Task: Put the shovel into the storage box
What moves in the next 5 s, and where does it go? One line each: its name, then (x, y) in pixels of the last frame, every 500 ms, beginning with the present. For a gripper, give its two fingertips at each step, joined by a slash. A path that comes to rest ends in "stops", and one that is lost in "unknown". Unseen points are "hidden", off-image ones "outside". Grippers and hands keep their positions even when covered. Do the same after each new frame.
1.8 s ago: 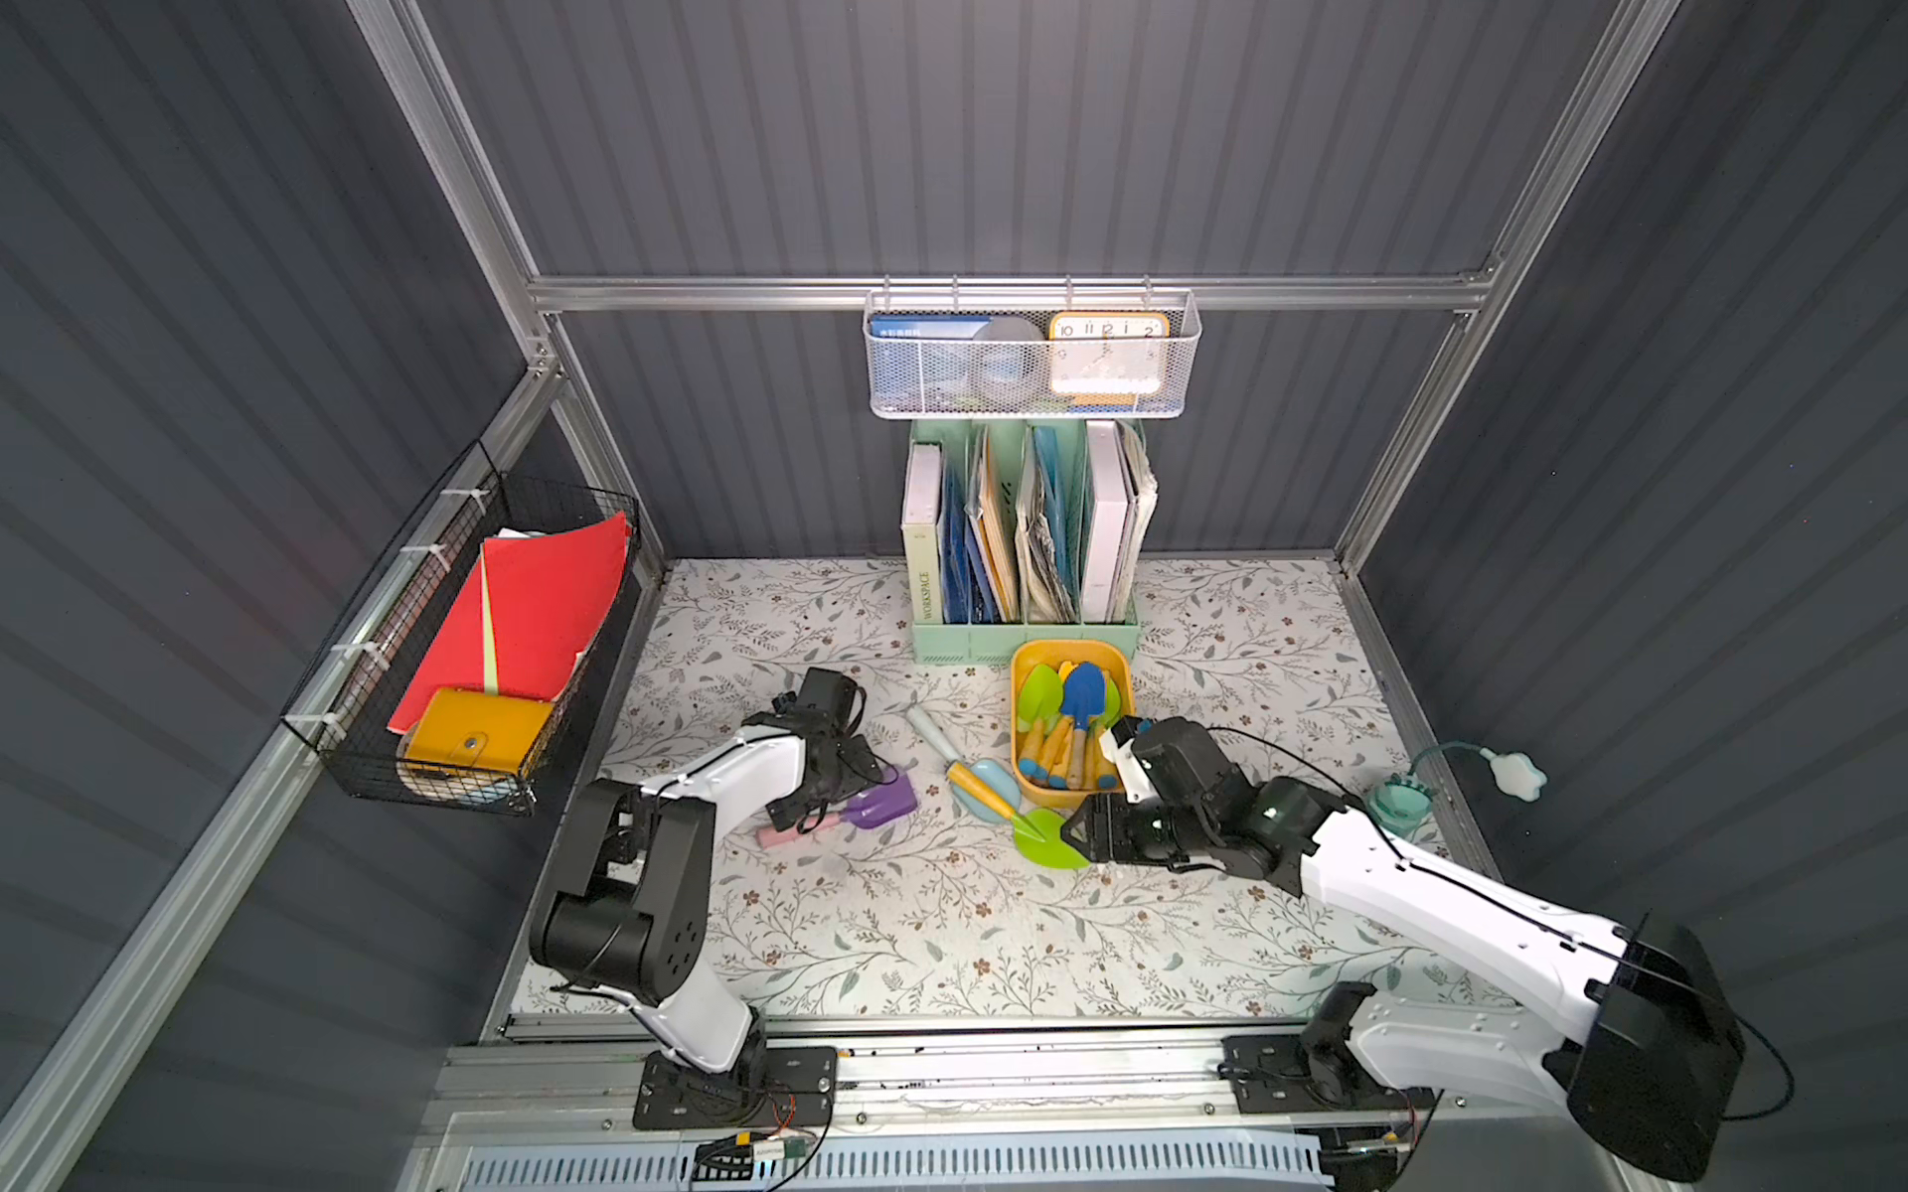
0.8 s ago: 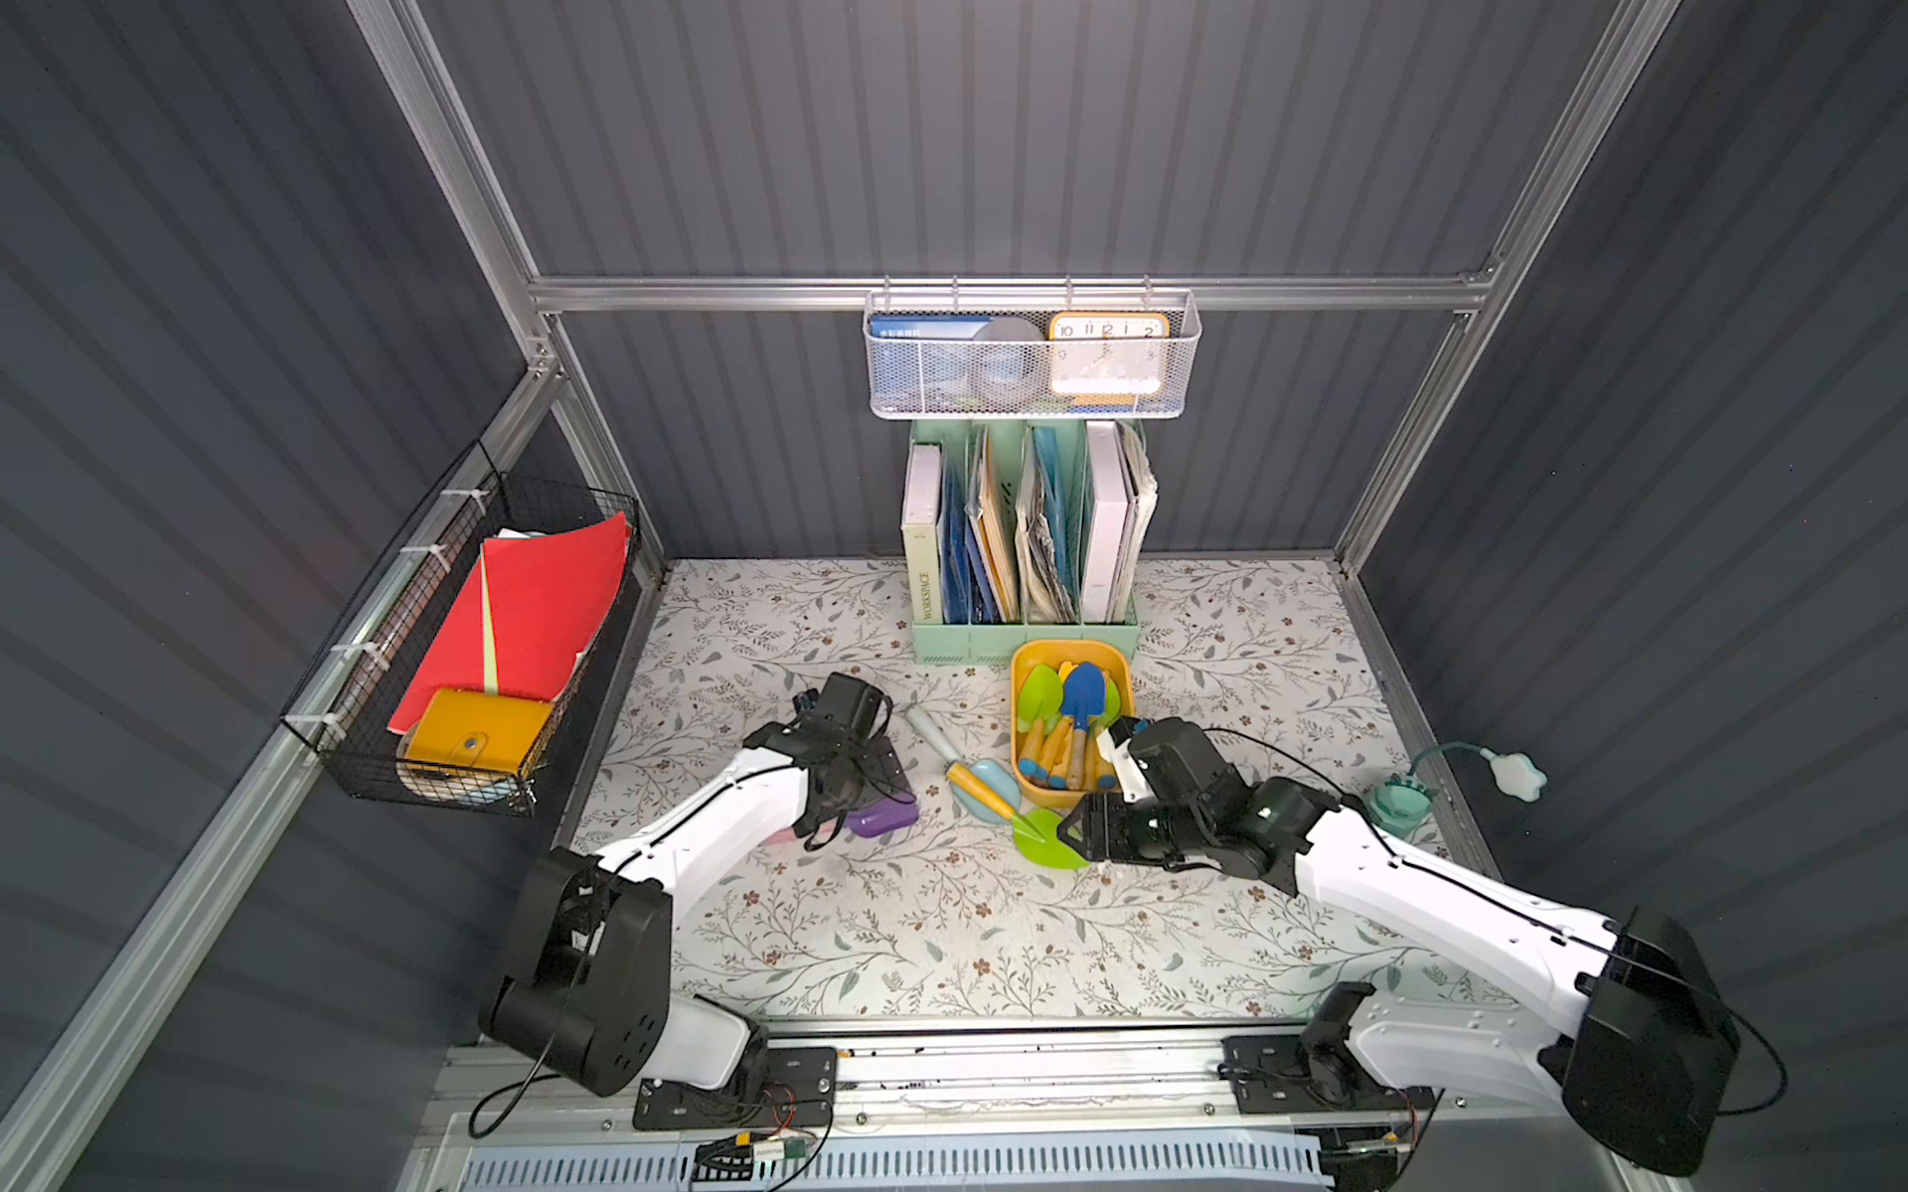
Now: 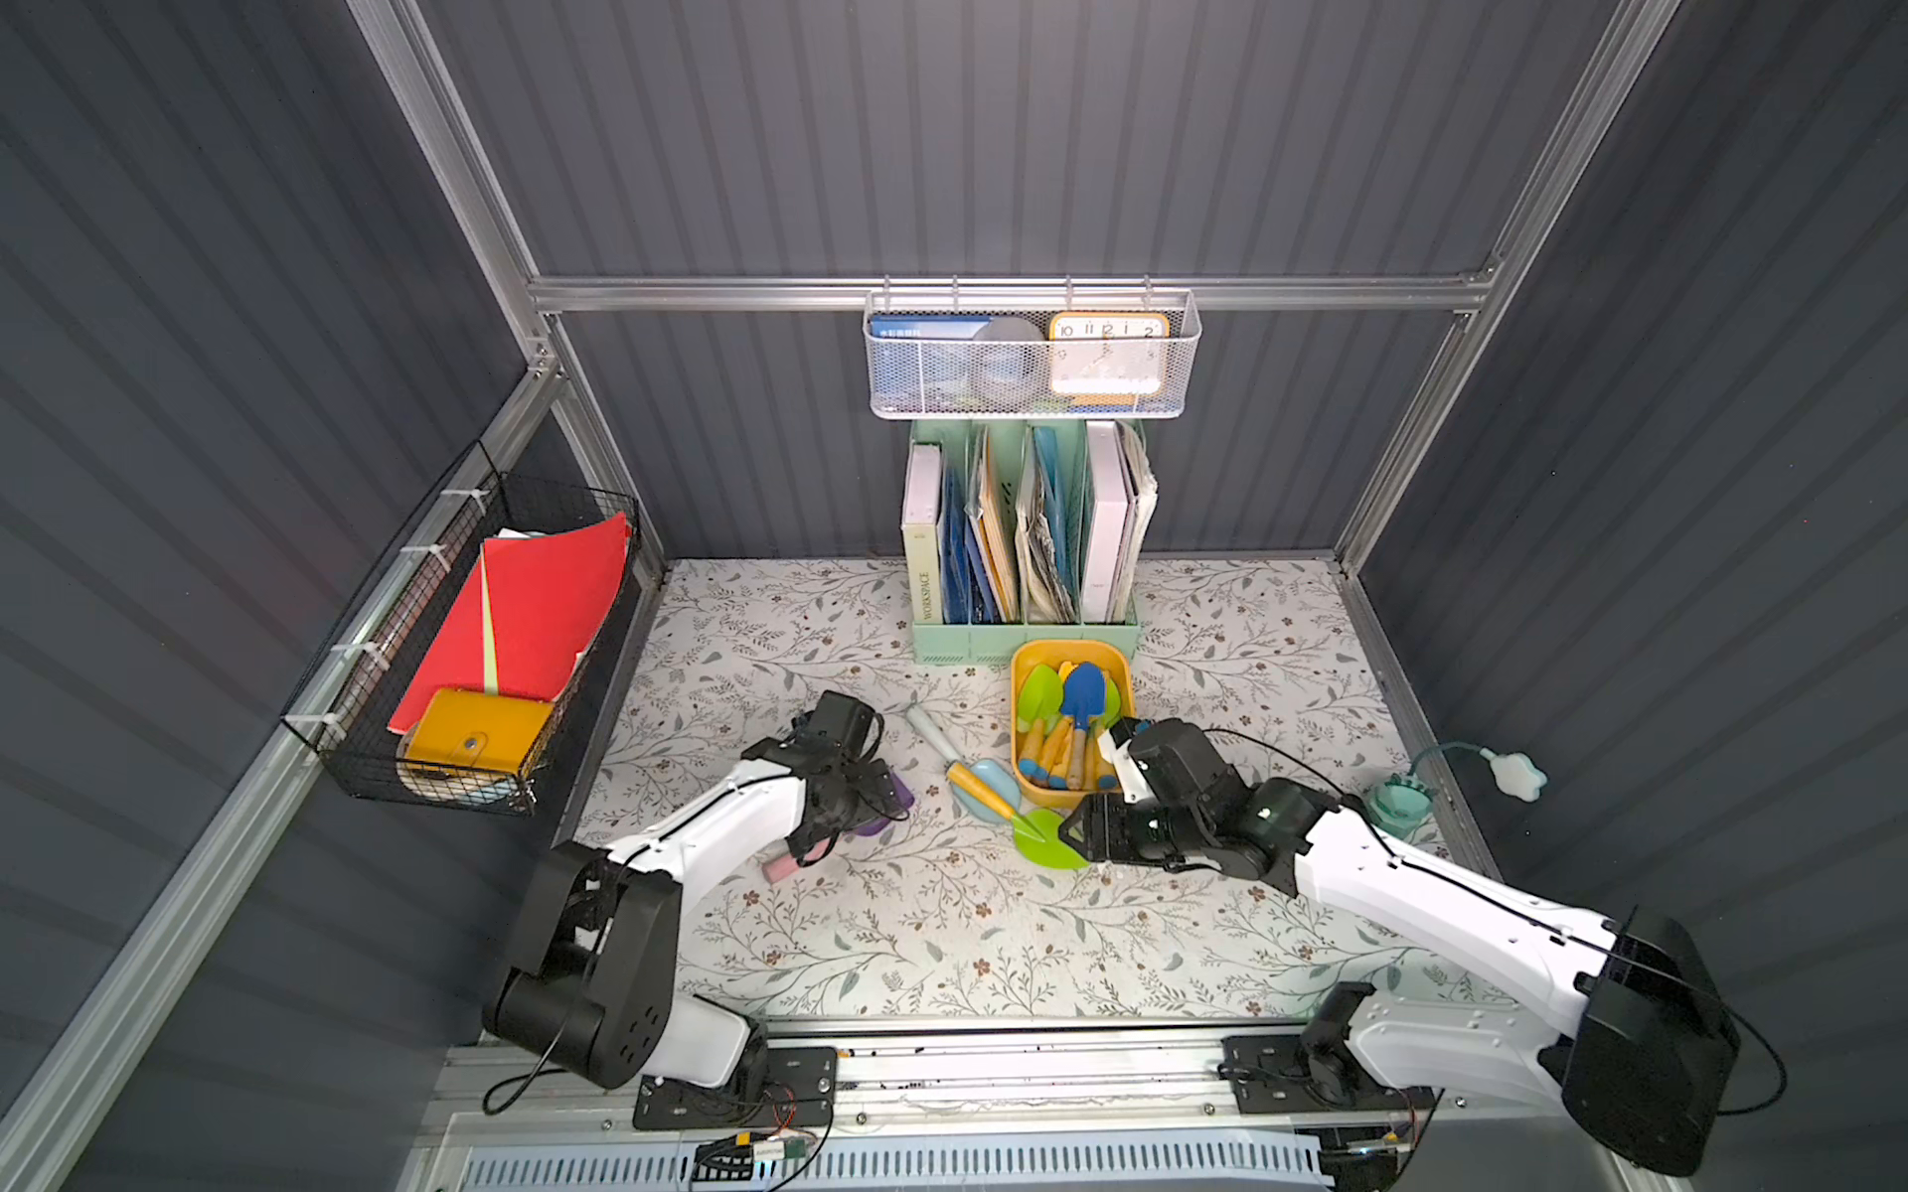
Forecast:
purple shovel with pink handle: (853, 819) (853, 819) (853, 822) (859, 834) (873, 831) (873, 817) (932, 757) (1009, 735) (1085, 712) stops
robot's left gripper: (819, 830)/(882, 800) (830, 852)/(893, 822) (797, 827)/(863, 793) (827, 854)/(889, 826) (861, 888)/(898, 873) (881, 879)/(898, 873) (929, 782)/(946, 777) (1021, 746)/(1037, 743) (1084, 741)/(1100, 739) stops
robot's right gripper: (1061, 834)/(1093, 835) (1061, 835)/(1093, 836) (1061, 834)/(1093, 835) (1063, 836)/(1095, 837) (1063, 835)/(1095, 837) (1063, 835)/(1095, 837) (1093, 821)/(1126, 825) (1138, 808)/(1172, 817) (1149, 821)/(1183, 831) stops

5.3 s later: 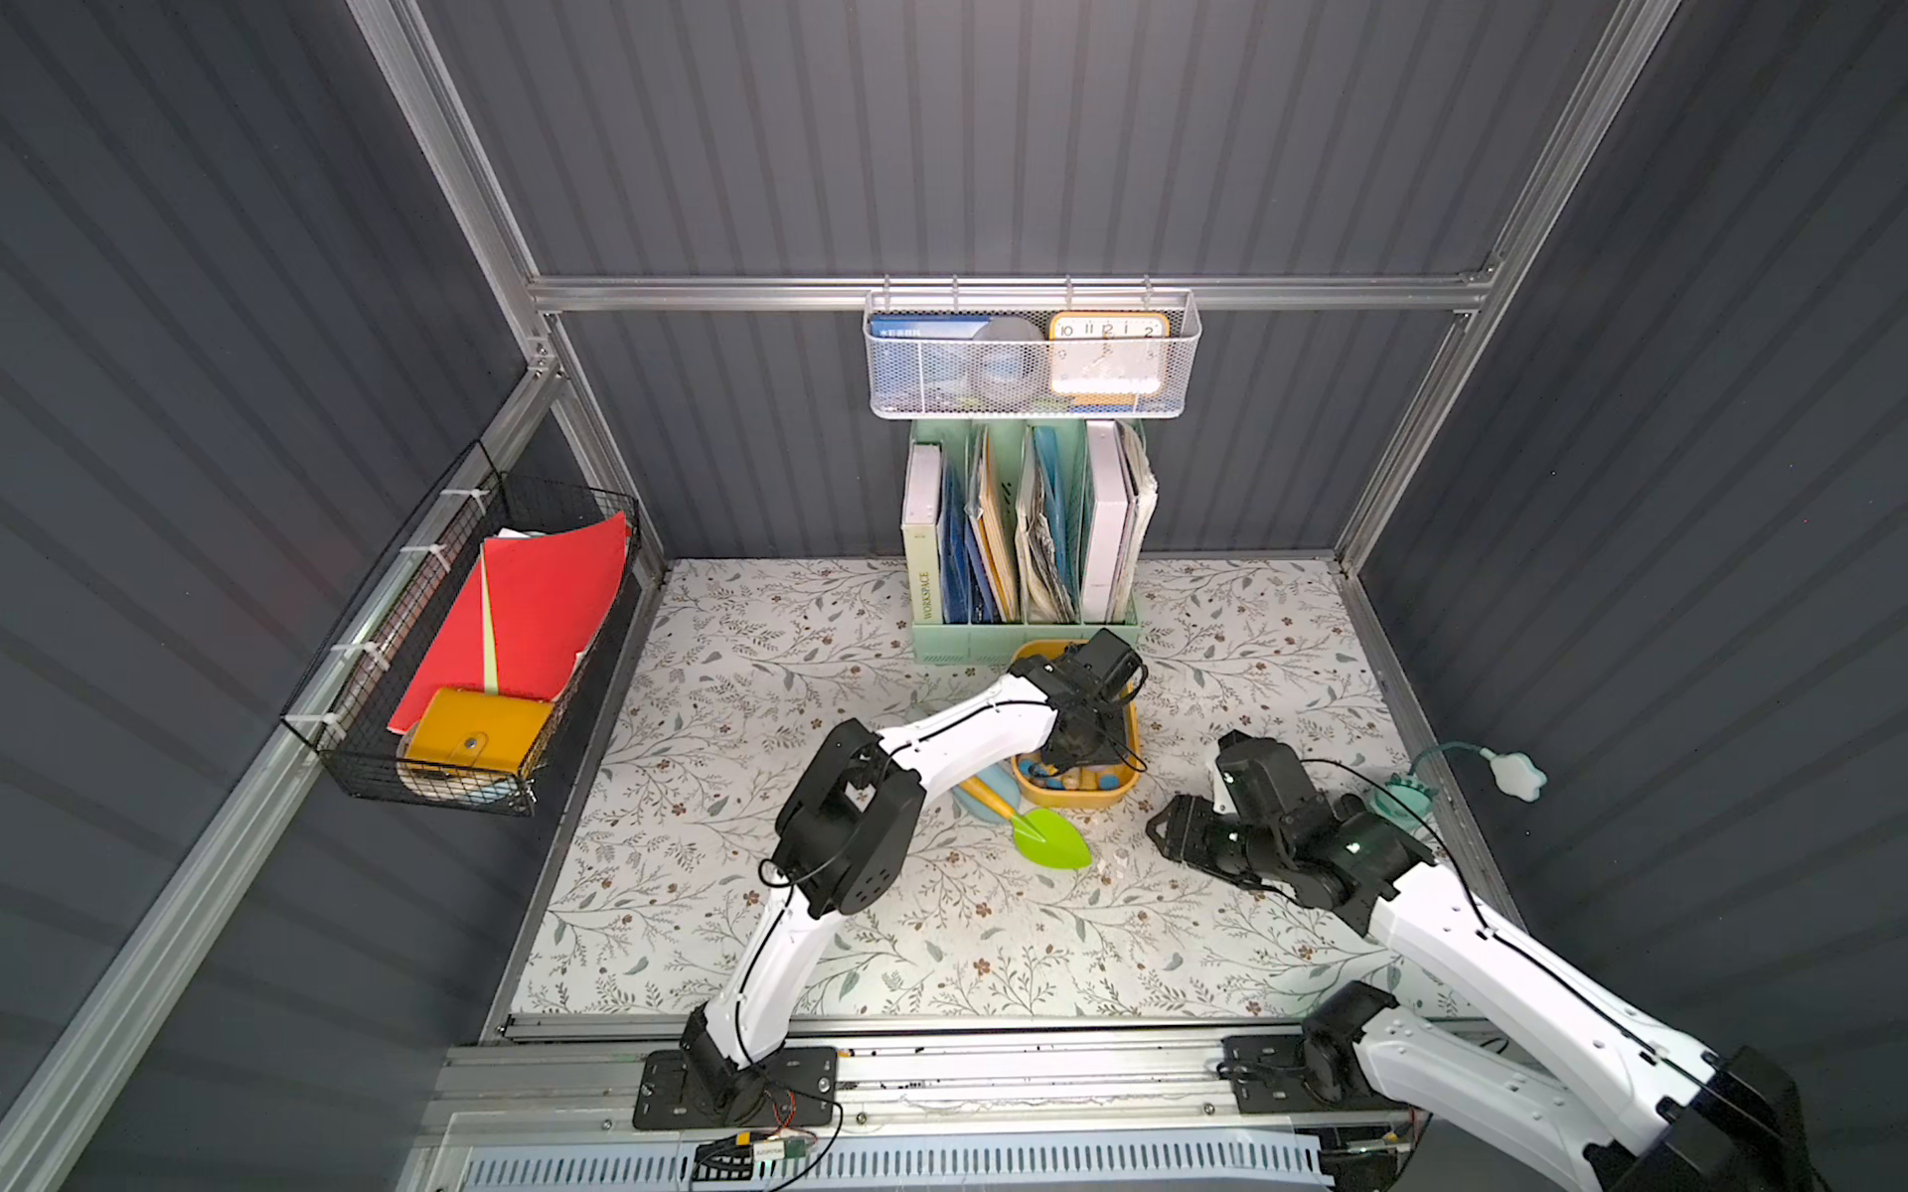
green shovel with yellow handle: (1022, 822) (1022, 822) (1022, 822) (1022, 822) (1022, 822) (1022, 822) (1012, 837) (984, 849) (946, 847) (927, 843) (927, 843)
robot's left gripper: (1088, 753)/(1114, 750) (1088, 744)/(1118, 740) (1065, 734)/(1103, 729) (981, 760)/(1022, 751) (949, 770)/(991, 753) (948, 781)/(988, 764) (948, 780)/(975, 767) (937, 775)/(954, 767) (894, 766)/(910, 758) (865, 777)/(896, 760) (870, 761)/(915, 742)
robot's right gripper: (1149, 828)/(1182, 839) (1145, 829)/(1179, 841) (1133, 819)/(1166, 830) (1091, 830)/(1125, 836) (1078, 835)/(1111, 841) (1079, 833)/(1113, 839) (1081, 831)/(1115, 837) (1080, 831)/(1114, 837) (1079, 835)/(1113, 841) (1068, 845)/(1102, 850) (1054, 848)/(1088, 850)

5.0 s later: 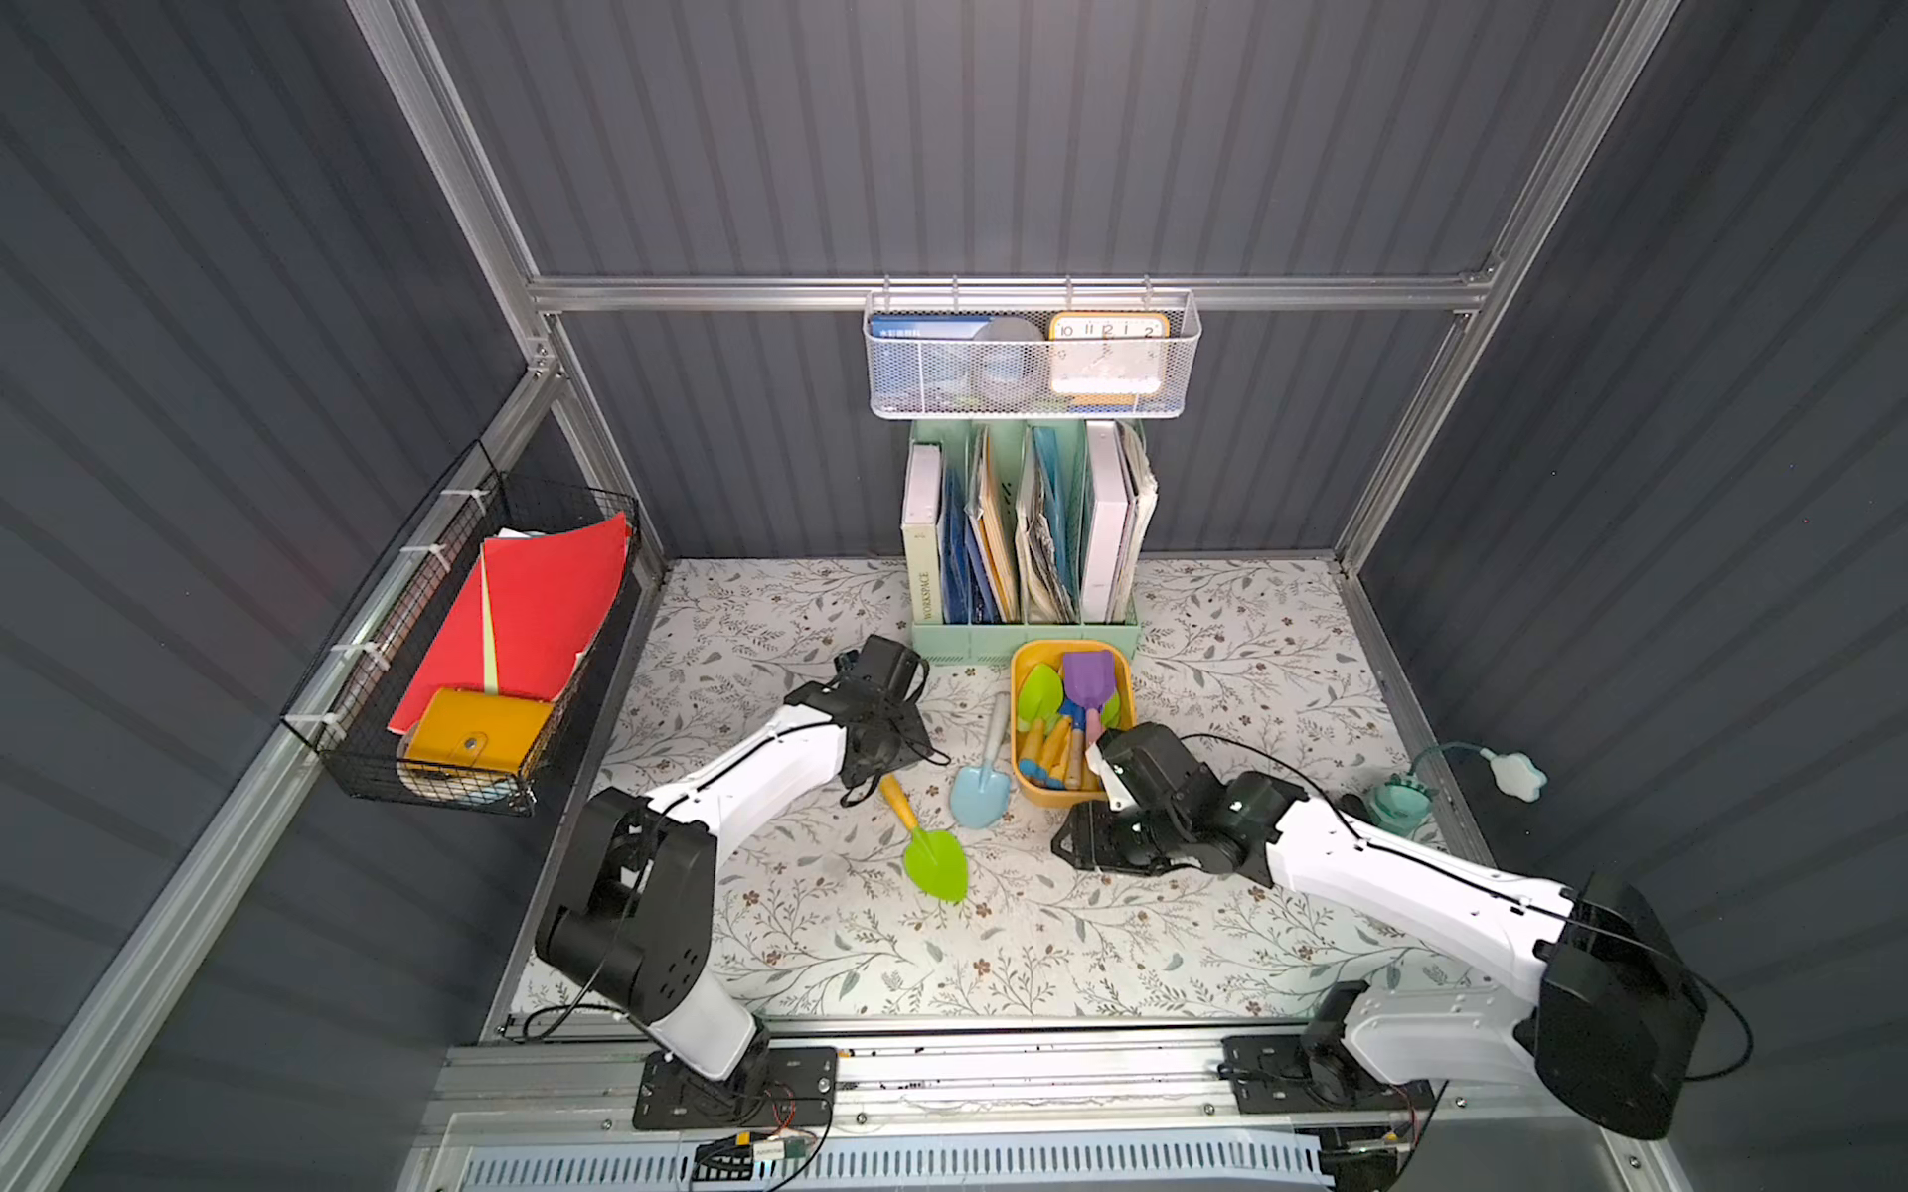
green shovel with yellow handle: (927, 843) (923, 846) (919, 849) (915, 852) (913, 852) (913, 857) (916, 867) (920, 881) (909, 885) (978, 797) (1041, 731)
robot's left gripper: (870, 761)/(915, 742) (897, 767)/(941, 754) (868, 811)/(914, 797) (865, 861)/(916, 843) (857, 811)/(917, 792) (844, 836)/(904, 822) (853, 884)/(913, 863) (879, 913)/(922, 900) (899, 933)/(915, 929) (942, 860)/(959, 855) (1032, 776)/(1048, 774)
robot's right gripper: (1054, 848)/(1088, 850) (1059, 852)/(1092, 854) (1058, 850)/(1091, 852) (1058, 851)/(1090, 853) (1058, 852)/(1090, 854) (1071, 856)/(1104, 859) (1066, 864)/(1099, 867) (1066, 863)/(1098, 866) (1064, 860)/(1097, 863) (1073, 847)/(1106, 850) (1117, 836)/(1151, 842)

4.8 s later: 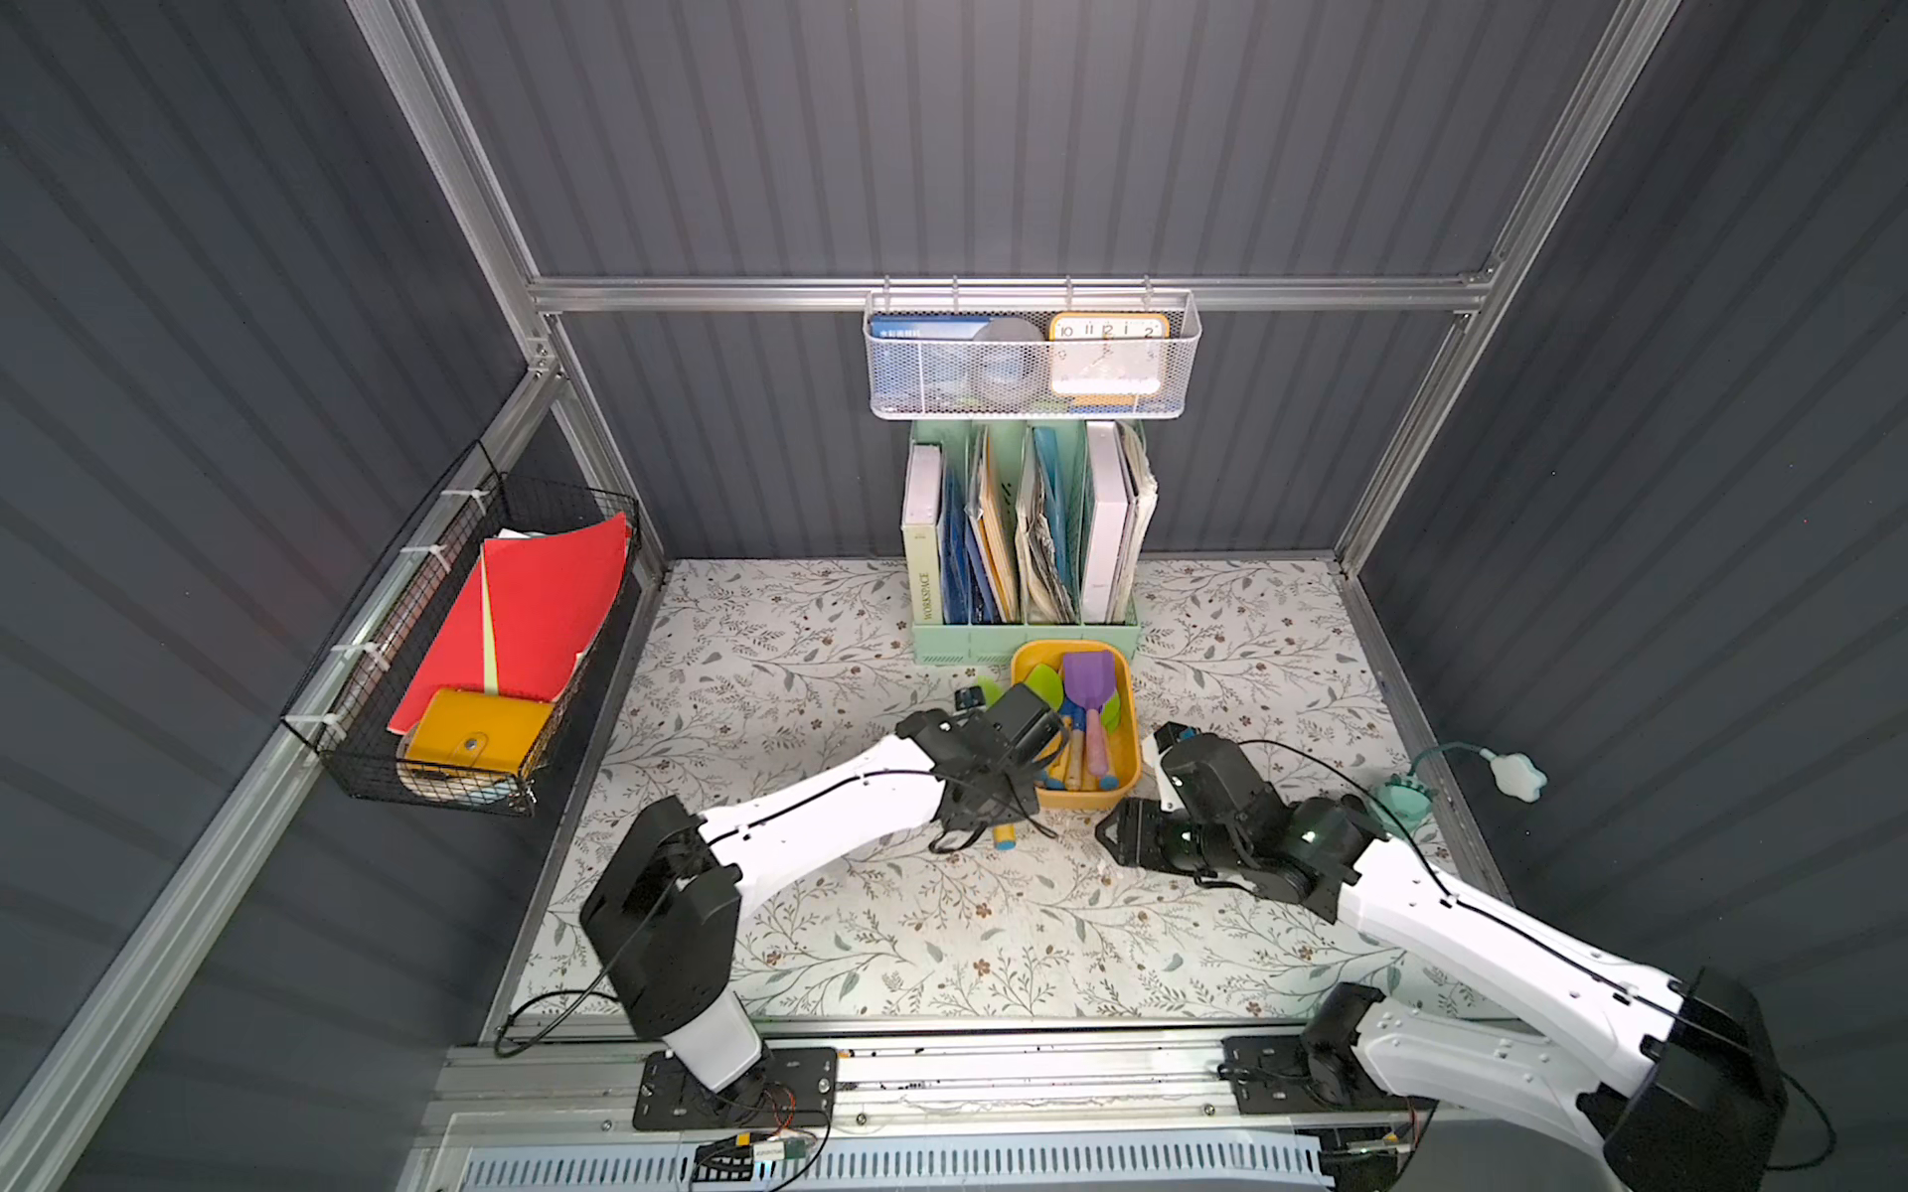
green shovel with yellow handle: (1026, 739) (1058, 722) stops
robot's left gripper: (992, 802)/(1009, 799) (1059, 759)/(1075, 758) (1060, 736)/(1076, 735) (1048, 738)/(1078, 736) (1040, 713)/(1074, 709) (969, 748)/(1008, 740) (959, 748)/(997, 739) (962, 750)/(1000, 742) (940, 745)/(978, 736) (902, 771)/(940, 762) (891, 753)/(944, 742)

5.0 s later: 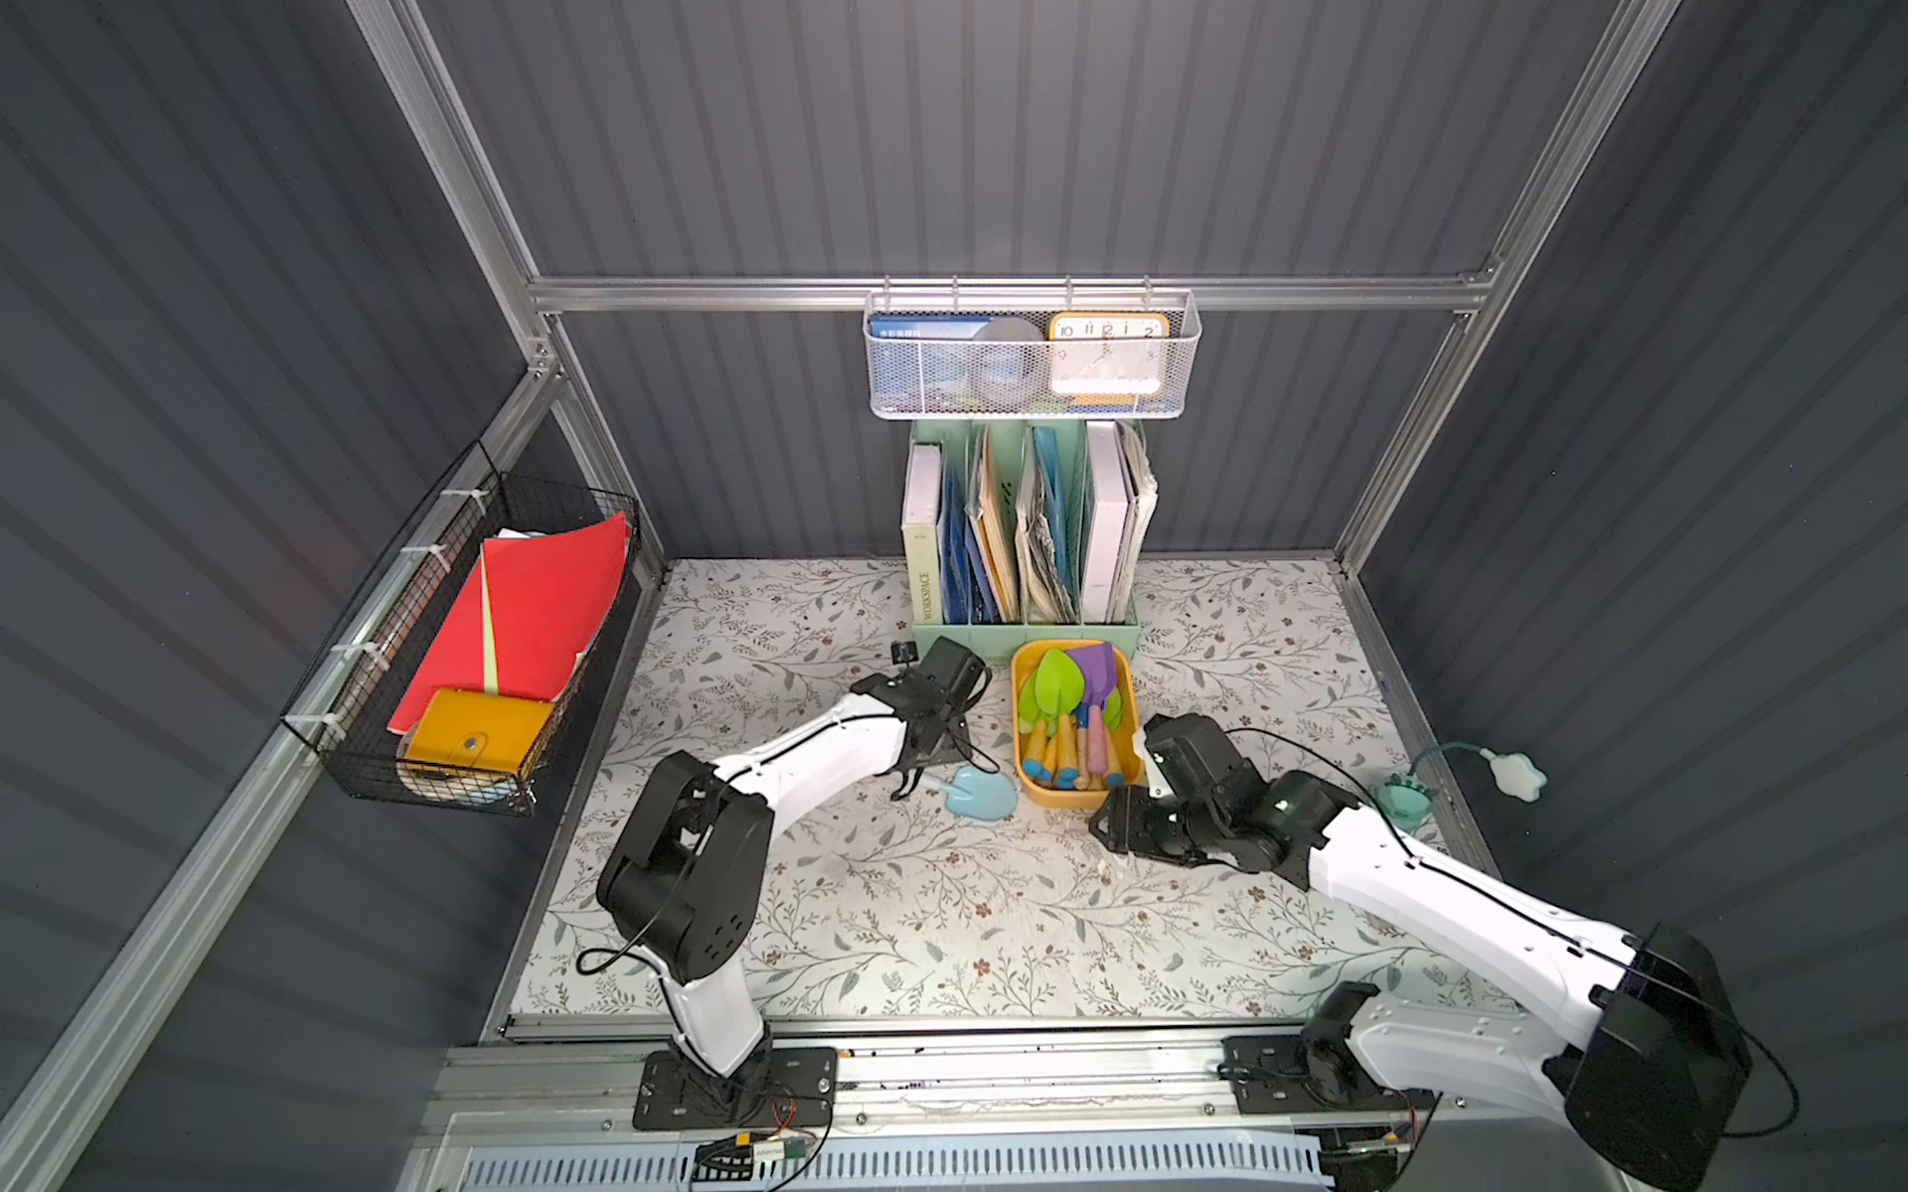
light blue shovel with white handle: (957, 787) (954, 790) (956, 792) (958, 796) (957, 800) (945, 805) hidden hidden (1046, 718) stops
robot's left gripper: (893, 749)/(947, 739) (893, 759)/(951, 752) (880, 805)/(942, 796) (886, 841)/(941, 832) (914, 847)/(949, 845) (924, 849)/(940, 848) (960, 775)/(976, 773) (1007, 741)/(1024, 738) (1042, 735)/(1058, 732) stops
robot's right gripper: (1091, 826)/(1126, 832) (1100, 827)/(1135, 833) (1097, 831)/(1132, 837) (1093, 835)/(1128, 841) (1094, 834)/(1129, 840) (1098, 834)/(1132, 840) (1119, 826)/(1154, 833) (1135, 825)/(1171, 834) (1141, 831)/(1177, 840) stops

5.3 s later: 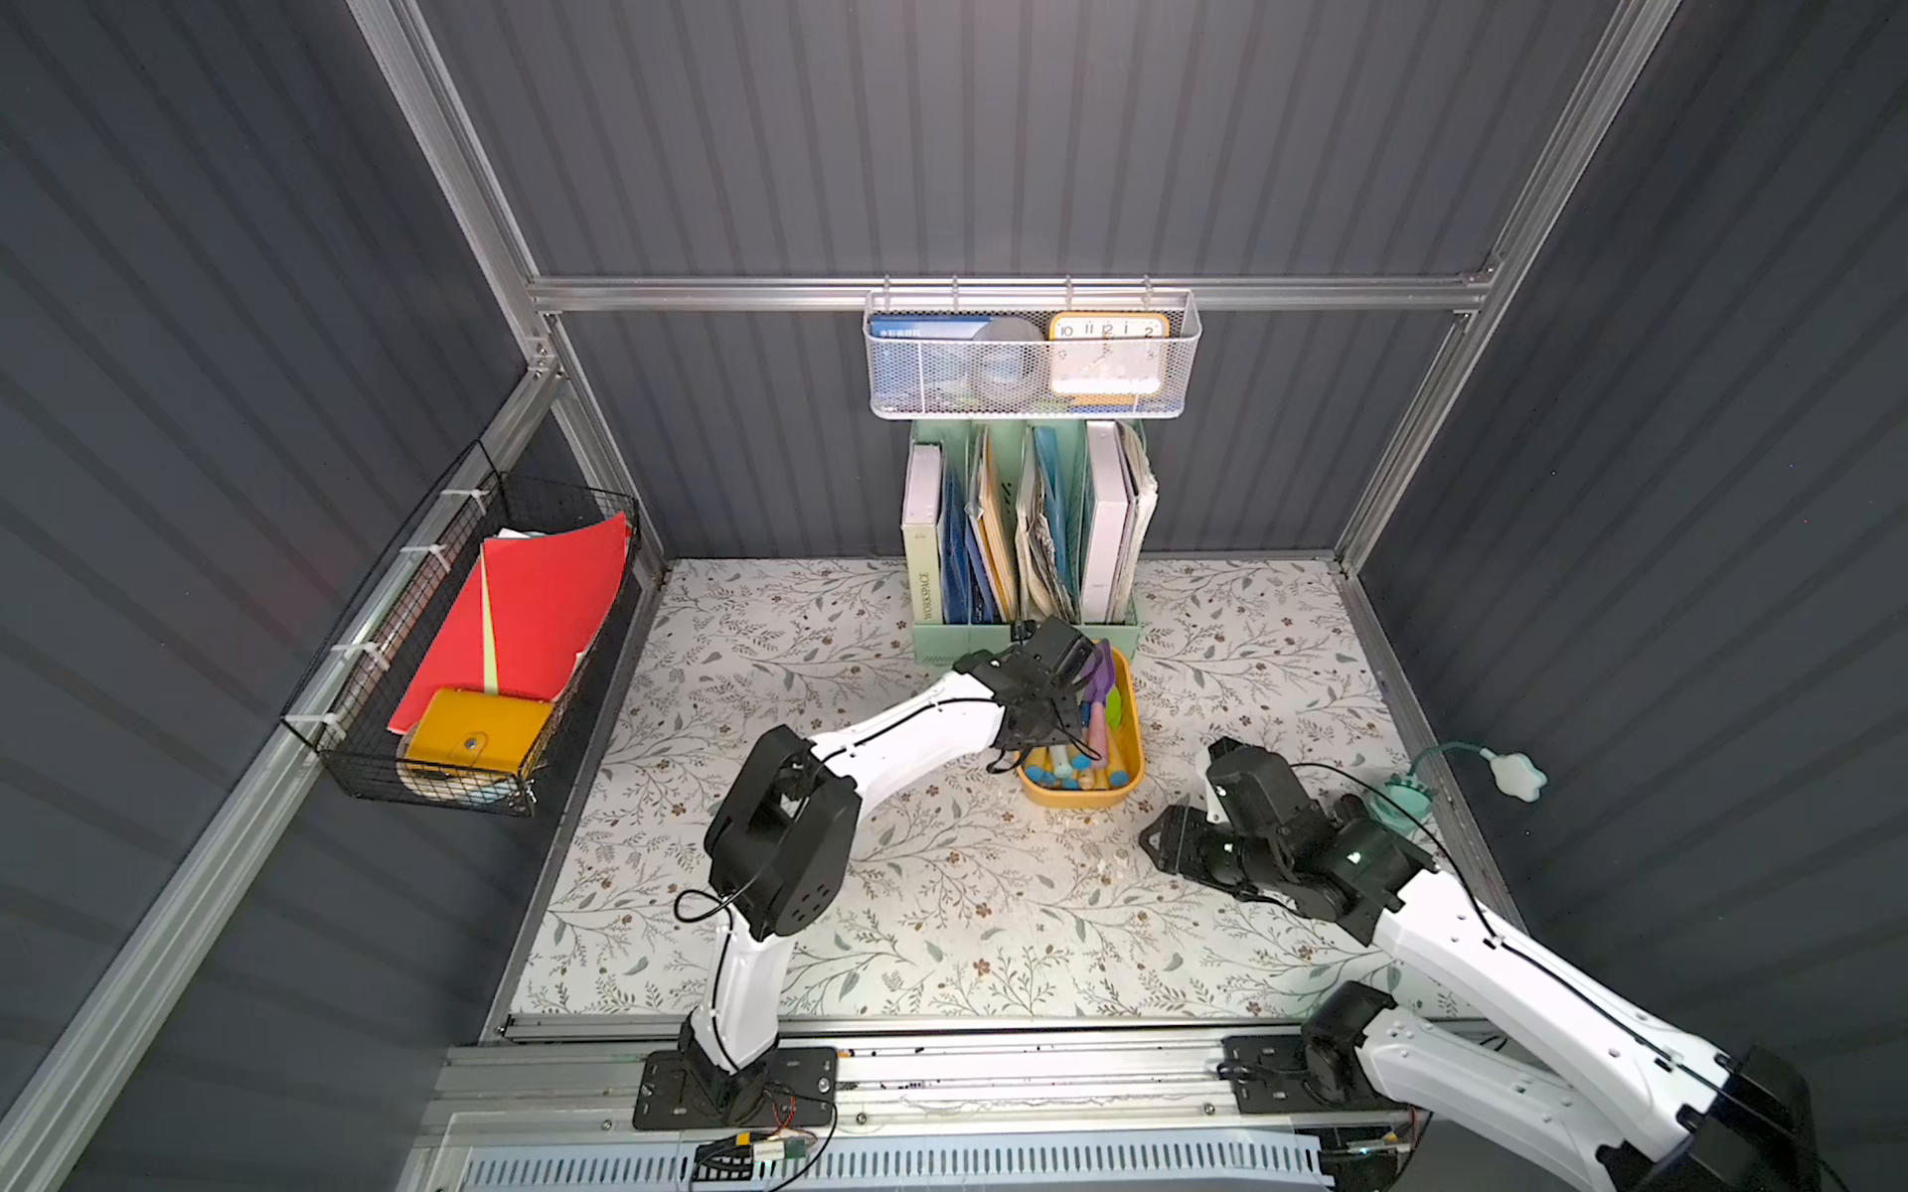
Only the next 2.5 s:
robot's left gripper: (1036, 726)/(1064, 722) (994, 721)/(1044, 712) (866, 705)/(936, 681) (744, 711)/(814, 682) (646, 752)/(714, 712) (688, 730)/(753, 701)
robot's right gripper: (1141, 839)/(1177, 849) (1126, 817)/(1164, 825) (1115, 745)/(1183, 757) (1280, 699)/(1366, 723) (1290, 751)/(1369, 778) (1247, 724)/(1320, 740)

